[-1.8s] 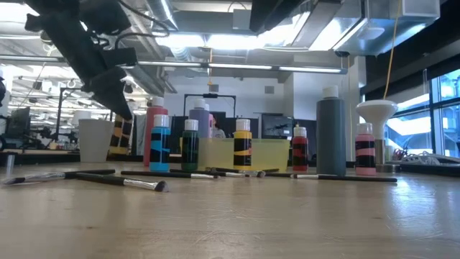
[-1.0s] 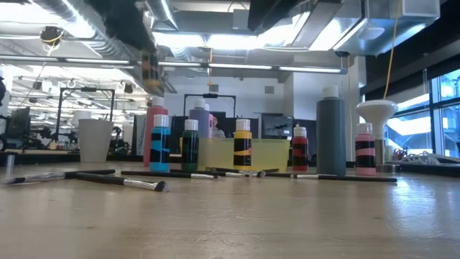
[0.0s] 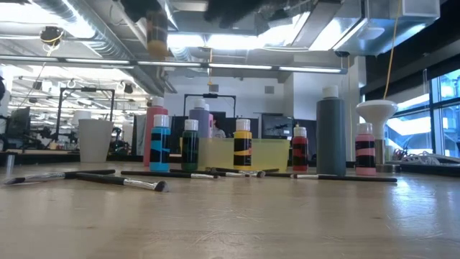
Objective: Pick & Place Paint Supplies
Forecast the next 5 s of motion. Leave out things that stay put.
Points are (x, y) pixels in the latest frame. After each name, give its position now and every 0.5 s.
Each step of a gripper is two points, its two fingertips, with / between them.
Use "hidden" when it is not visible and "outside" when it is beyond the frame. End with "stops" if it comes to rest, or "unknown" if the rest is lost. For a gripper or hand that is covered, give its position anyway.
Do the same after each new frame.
orange paint bottle with black tape: (157, 31) (163, 22) (171, 13) (177, 7) (179, 7) (181, 9) (186, 5) hidden hidden hidden hidden
robot's left gripper: (163, 19)/(158, 10) outside outside outside outside outside outside outside outside outside outside
robot's right gripper: (206, 19)/(220, 25) outside/(192, 1) (176, 6)/(193, 13) outside/(177, 2) outside/(176, 2) outside/(177, 4) outside outside outside outside outside

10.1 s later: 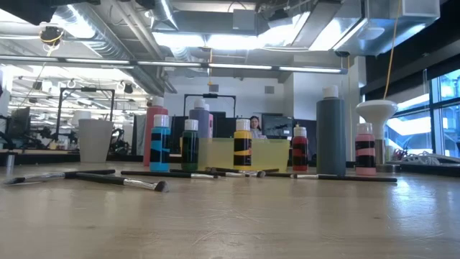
orange paint bottle with black tape: hidden hidden hidden (165, 1) (166, 1) (172, 2) (199, 4) hidden hidden hidden (200, 13)
robot's left gripper: outside outside outside outside outside outside (186, 25)/(183, 23) (182, 44)/(176, 44) (166, 37)/(159, 34) (137, 40)/(128, 32) (125, 30)/(116, 20)

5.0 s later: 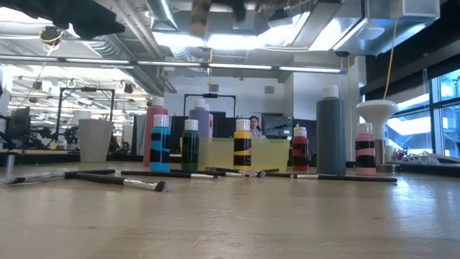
orange paint bottle with black tape: (200, 13) (211, 50) (221, 87) (228, 117) (230, 138) (230, 140) (234, 133) (237, 136) (241, 136) (244, 137) (245, 121)
robot's left gripper: (125, 30)/(116, 20) (116, 28)/(106, 15) (107, 24)/(96, 8) (107, 26)/(96, 11) (107, 26)/(96, 11) (107, 26)/(96, 11) (107, 26)/(96, 11) (107, 27)/(96, 12) stops
robot's right gripper: outside (214, 43)/(220, 46) (220, 76)/(225, 79) (224, 108)/(231, 110) (226, 123)/(233, 124) (225, 123)/(232, 125) (229, 118)/(236, 120) (231, 122)/(238, 123) (235, 126)/(242, 127) (235, 128)/(242, 128) (235, 119)/(241, 120)

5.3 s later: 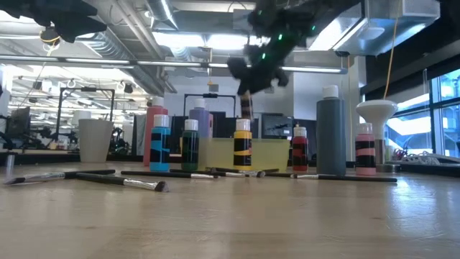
orange paint bottle with black tape: (246, 104) (250, 90) (254, 77) (256, 69) (257, 70) (251, 87) (249, 102) (249, 122) (247, 125) (248, 131) (250, 137)
robot's right gripper: (239, 92)/(245, 93) (250, 55)/(255, 57) (246, 52)/(252, 54) (248, 56)/(253, 58) (248, 57)/(254, 59) (241, 69)/(246, 71) (245, 89)/(250, 91) (244, 110)/(249, 112) (241, 111)/(246, 113) (237, 117)/(241, 119) (239, 123)/(243, 124)

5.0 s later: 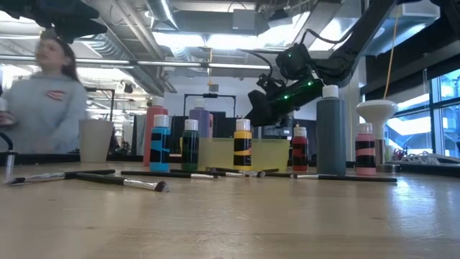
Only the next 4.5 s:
orange paint bottle with black tape: (250, 137) (251, 141) (253, 144) stops
robot's right gripper: (239, 123)/(243, 124) (240, 127)/(243, 127) (241, 129)/(245, 130) (245, 134)/(248, 134) (246, 135)/(250, 136) (245, 136)/(250, 137) (245, 139)/(252, 141) (248, 123)/(256, 126) (269, 97)/(277, 102) (290, 53)/(292, 61)

